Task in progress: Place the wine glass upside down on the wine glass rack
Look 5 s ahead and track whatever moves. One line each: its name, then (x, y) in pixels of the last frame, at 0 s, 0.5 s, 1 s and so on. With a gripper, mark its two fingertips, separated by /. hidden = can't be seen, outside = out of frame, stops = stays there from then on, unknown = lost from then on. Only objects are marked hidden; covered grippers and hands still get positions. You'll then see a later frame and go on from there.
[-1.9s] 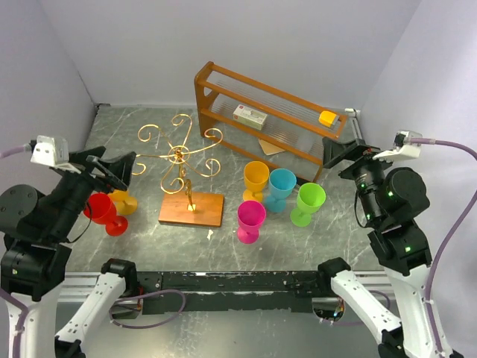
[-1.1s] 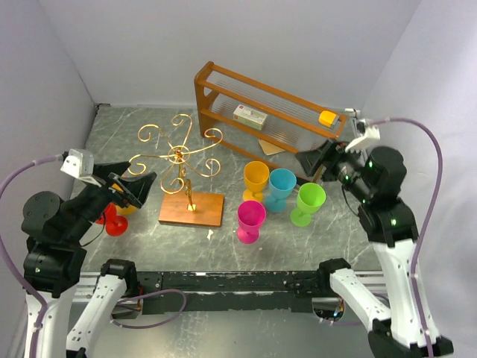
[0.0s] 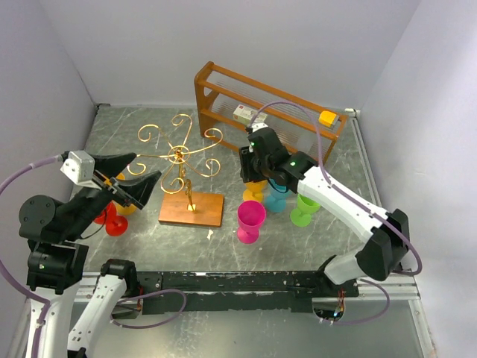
yellow wine glass: (255, 180) (255, 180) (257, 176) (267, 158) (278, 140) (275, 131) (268, 125) (262, 128) (255, 131) (251, 131) (246, 131)
robot's left gripper: (135, 154)/(158, 170) (136, 154)/(158, 169) (133, 151)/(156, 167) (135, 154)/(156, 170) (159, 149)/(169, 165) (184, 145)/(186, 151) (227, 142)/(230, 140) (233, 122)/(235, 116) (234, 118)/(235, 113) (233, 113)/(233, 110) (233, 107)/(233, 107)
robot's right gripper: (242, 174)/(252, 172) (243, 178)/(246, 177) (244, 176)/(245, 176) (255, 161)/(256, 161) (281, 146)/(282, 146) (290, 134)/(290, 134) (281, 128)/(281, 128) (277, 140)/(277, 140) (270, 148)/(271, 148) (260, 153)/(260, 153) (256, 156)/(257, 155)

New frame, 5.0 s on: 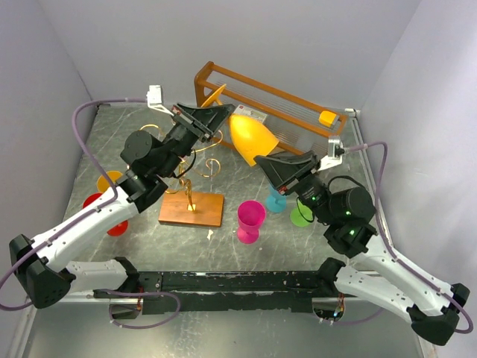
yellow wine glass: (246, 131) (238, 126) (233, 124) (239, 129) (242, 133) (243, 133) (252, 131) (237, 133) (225, 132) (214, 131) (209, 135)
robot's left gripper: (232, 106)/(232, 106) (216, 94)/(216, 94) (239, 110)/(239, 110) (248, 121)/(248, 121) (251, 130)/(251, 130) (252, 133)/(252, 134) (225, 126)/(235, 148) (159, 134)/(175, 143) (128, 155)/(147, 161) (136, 164)/(155, 170) (131, 166)/(150, 173)
robot's right gripper: (256, 156)/(257, 155) (274, 152)/(282, 148) (262, 136)/(270, 130) (258, 130)/(262, 130) (252, 128)/(253, 129) (248, 130)/(248, 130) (254, 125)/(254, 125) (232, 128)/(232, 129) (219, 122)/(220, 122) (208, 121)/(208, 122) (201, 129)/(201, 130)

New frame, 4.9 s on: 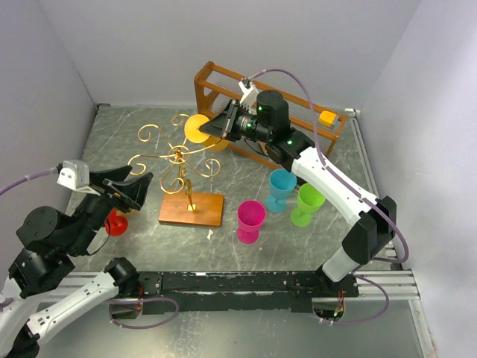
yellow wine glass: (208, 133) (211, 138) (216, 141) (222, 138) (218, 141) (213, 152) stops
robot's left gripper: (131, 165)/(151, 171) (131, 166)/(150, 173) (133, 166)/(151, 172) (133, 166)/(151, 171) (130, 166)/(149, 171) (130, 166)/(148, 171) (132, 166)/(150, 171) (147, 166)/(164, 178) (150, 168)/(165, 187) (151, 166)/(166, 187) (158, 165)/(173, 186)
robot's right gripper: (201, 128)/(201, 128) (202, 133)/(202, 134) (209, 137)/(209, 137) (216, 131)/(216, 131) (209, 128)/(212, 128) (206, 124)/(217, 125) (212, 124)/(227, 125) (242, 127)/(257, 129) (266, 162)/(283, 164) (265, 176)/(275, 176) (268, 180)/(273, 180)

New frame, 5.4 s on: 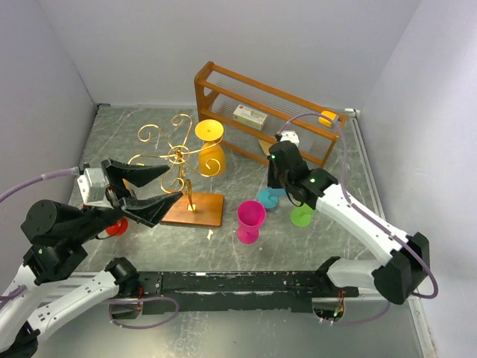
blue wine glass: (277, 187) (288, 165) (299, 146) (291, 134) (286, 132) (283, 133) (278, 134) (275, 136) (263, 146) (253, 160) (254, 172)
robot's left gripper: (169, 167)/(181, 190) (198, 166)/(203, 194) (229, 151)/(231, 165) (252, 136)/(253, 140) (265, 131)/(268, 130) (260, 121)/(262, 119) (259, 117)/(259, 116) (259, 115)/(259, 115) (246, 122)/(246, 122) (252, 151)/(252, 151) (257, 166)/(257, 166)
robot's right gripper: (270, 176)/(270, 176) (288, 159)/(289, 159) (312, 150)/(312, 150) (311, 143)/(311, 143) (307, 142)/(308, 142) (304, 147)/(304, 147) (293, 153)/(293, 153) (290, 155)/(290, 155) (301, 162)/(307, 160) (292, 150)/(298, 149) (261, 156)/(264, 158)

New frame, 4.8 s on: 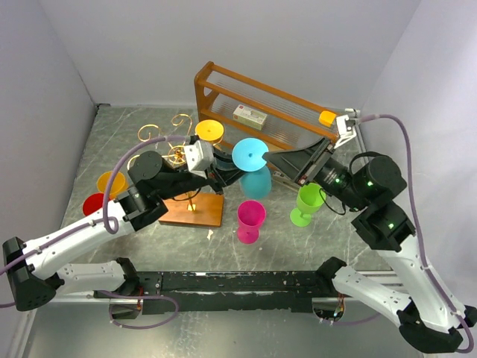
blue wine glass: (253, 171) (256, 175) (256, 174) (253, 170) (253, 166) (239, 166) (227, 166) (214, 167) (205, 172) (210, 173) (221, 172)
robot's left gripper: (256, 164)/(256, 164) (260, 169)/(260, 169) (262, 170)/(262, 170) (247, 160)/(254, 179) (203, 150)/(217, 165) (153, 146)/(172, 152) (147, 149)/(167, 155) (148, 151)/(168, 157) (149, 152)/(169, 157) (150, 152)/(170, 157) (154, 152)/(174, 157)
robot's right gripper: (265, 153)/(269, 154) (267, 158)/(268, 159) (267, 161)/(267, 161) (266, 157)/(266, 157) (265, 152)/(265, 152) (244, 152)/(244, 152) (229, 157)/(229, 157) (218, 153)/(218, 153) (208, 159)/(208, 160) (216, 163)/(217, 164) (224, 161)/(224, 162)

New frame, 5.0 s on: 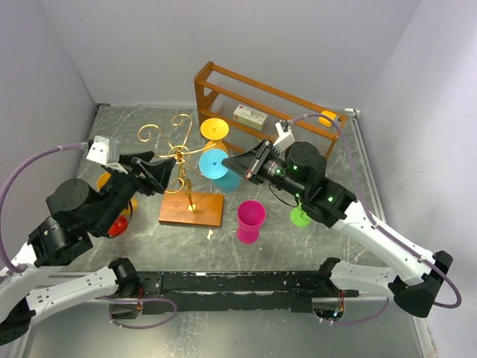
blue wine glass: (221, 172) (221, 172) (211, 179) stops
pink wine glass: (250, 220) (250, 220) (250, 220) (250, 220) (250, 220) (250, 220) (250, 220) (249, 218) (246, 213) (258, 179) (270, 142)
robot's left gripper: (153, 152)/(174, 157) (149, 152)/(169, 157) (148, 152)/(168, 157) (151, 154)/(170, 159) (145, 155)/(165, 162) (148, 156)/(168, 163) (148, 155)/(169, 163) (149, 155)/(169, 162) (154, 154)/(174, 162) (169, 153)/(189, 164) (203, 148)/(216, 159)
robot's right gripper: (224, 161)/(224, 161) (221, 157)/(223, 157) (218, 156)/(225, 159) (238, 156)/(249, 160) (251, 188)/(268, 187) (249, 208)/(268, 203) (251, 212)/(265, 209) (257, 214)/(262, 213) (260, 207)/(261, 206) (281, 175)/(281, 175) (294, 145)/(295, 145)

